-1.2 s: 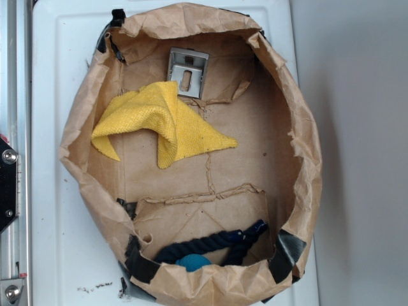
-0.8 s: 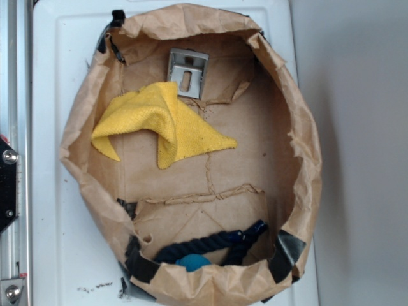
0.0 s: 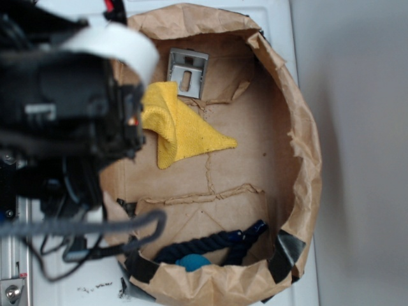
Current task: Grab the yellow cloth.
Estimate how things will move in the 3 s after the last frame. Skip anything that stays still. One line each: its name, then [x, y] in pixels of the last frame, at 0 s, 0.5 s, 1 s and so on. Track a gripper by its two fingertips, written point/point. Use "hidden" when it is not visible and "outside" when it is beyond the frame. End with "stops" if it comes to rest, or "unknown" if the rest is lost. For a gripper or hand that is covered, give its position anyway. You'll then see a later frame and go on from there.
yellow cloth: [159, 124] [159, 124] [159, 124] [159, 124] [159, 124] [158, 126] [144, 113]
robot gripper: [89, 214]/[99, 112] [115, 194]/[128, 106] [142, 174]/[158, 101] [161, 159]/[180, 99] [163, 143]/[172, 116] [167, 133]/[171, 122] [171, 108]/[172, 96]

